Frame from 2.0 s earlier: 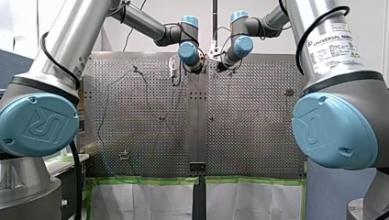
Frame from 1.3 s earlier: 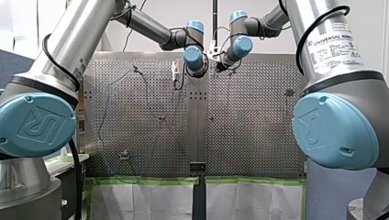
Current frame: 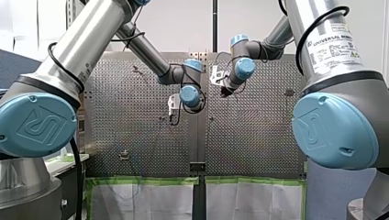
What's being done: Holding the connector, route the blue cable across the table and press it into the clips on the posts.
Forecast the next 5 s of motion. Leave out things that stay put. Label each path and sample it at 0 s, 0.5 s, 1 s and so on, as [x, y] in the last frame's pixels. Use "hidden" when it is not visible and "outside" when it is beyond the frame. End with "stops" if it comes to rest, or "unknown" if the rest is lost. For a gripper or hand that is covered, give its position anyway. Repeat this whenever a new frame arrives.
blue cable with connector: [149, 125] [152, 132] [154, 139] [159, 137] [161, 137] [163, 136] [163, 136] [163, 136] [164, 134] stops
robot's left gripper: [198, 105] [195, 125] [196, 124] [200, 117] [204, 123] [204, 115] [201, 117] [205, 111] [219, 111] [223, 103] [225, 110]
robot's right gripper: [223, 93] [227, 104] [229, 115] [232, 114] [235, 117] [237, 115] [240, 113] [240, 106] [240, 95] [242, 99] [247, 113]

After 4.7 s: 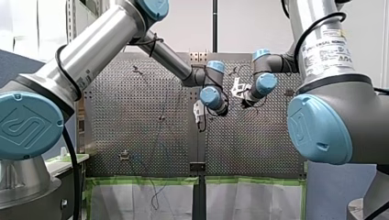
blue cable with connector: [165, 134] [166, 134] [167, 135] [167, 135] [167, 134] [168, 130] [171, 127] [173, 123] [176, 119] [178, 117] [179, 115]
robot's left gripper: [225, 109] [228, 113] [233, 117] [229, 115] [227, 116] [228, 104] [225, 86] [225, 74] [224, 74] [224, 79] [220, 77]
robot's right gripper: [244, 104] [249, 114] [248, 113] [248, 112] [247, 109] [246, 92] [246, 77] [246, 72] [249, 66] [252, 69] [254, 70]

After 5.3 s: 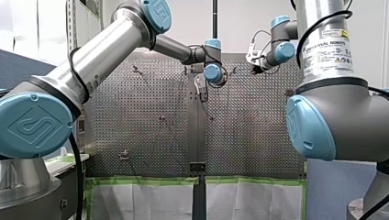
robot's left gripper: [221, 79] [223, 83] [224, 74] [223, 61] [216, 49] [210, 37] [214, 62] [204, 93] [199, 112] [197, 119] [190, 126]

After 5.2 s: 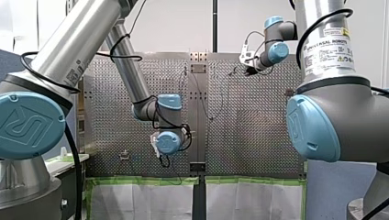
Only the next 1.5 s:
robot's left gripper: [187, 128] [180, 138] stops

